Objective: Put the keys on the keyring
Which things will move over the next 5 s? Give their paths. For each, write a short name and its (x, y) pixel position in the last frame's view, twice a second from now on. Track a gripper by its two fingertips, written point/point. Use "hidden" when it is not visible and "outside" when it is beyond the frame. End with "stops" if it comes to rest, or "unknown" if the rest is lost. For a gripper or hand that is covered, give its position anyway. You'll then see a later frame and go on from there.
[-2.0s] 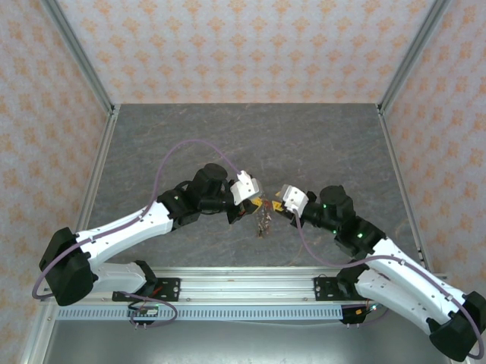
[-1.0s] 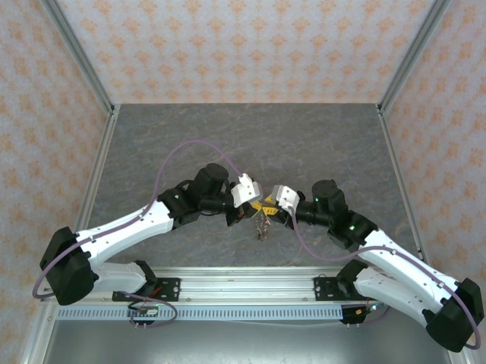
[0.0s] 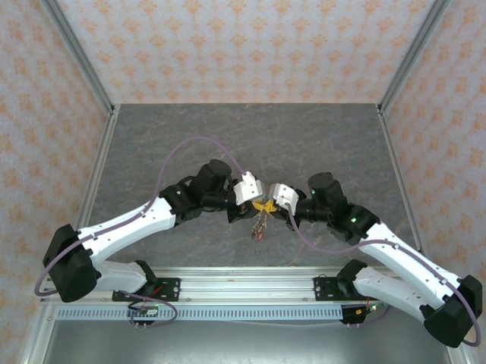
robot's left gripper: (262, 201)/(263, 207) (263, 209)/(263, 209) (264, 208)/(264, 208) (263, 205)/(264, 209) (265, 210)/(265, 210) (265, 211)/(265, 211) (264, 214)/(264, 214) (263, 213)/(263, 213) (263, 211)/(263, 211) stops

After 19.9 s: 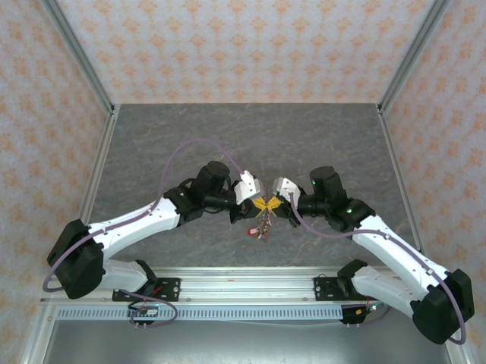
robot's right gripper: (269, 205)/(269, 205) (269, 205)/(269, 205) (269, 205)/(269, 205) (269, 209)/(269, 206) (275, 205)/(277, 199) (270, 207)/(271, 202) stops

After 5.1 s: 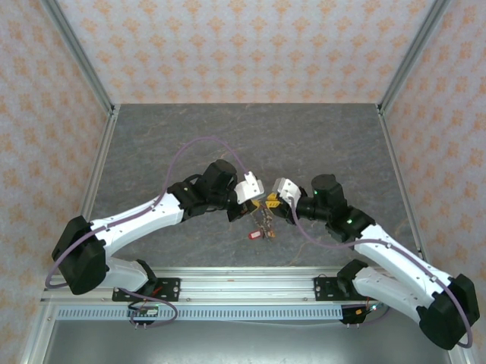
metal keyring disc with tagged keys: (263, 215) (243, 207) (230, 209) (236, 218) (241, 218) (248, 218) stops
robot's left gripper: (258, 204)/(258, 204) (240, 194)/(240, 194) (225, 197)/(225, 197) (244, 208)/(244, 208) (257, 211)/(257, 211) (267, 209)/(268, 212) (237, 174)/(241, 177) (176, 161)/(204, 169) (150, 165)/(179, 166) (149, 169)/(177, 169) (152, 169)/(178, 170)
robot's right gripper: (267, 202)/(269, 198) (273, 189)/(276, 185) (275, 189)/(277, 186) (280, 190)/(283, 187) (289, 191)/(293, 189) (297, 187)/(303, 184) (313, 178)/(327, 175) (323, 179)/(352, 180) (322, 179)/(349, 180) (322, 180)/(348, 182) (333, 164)/(358, 172)

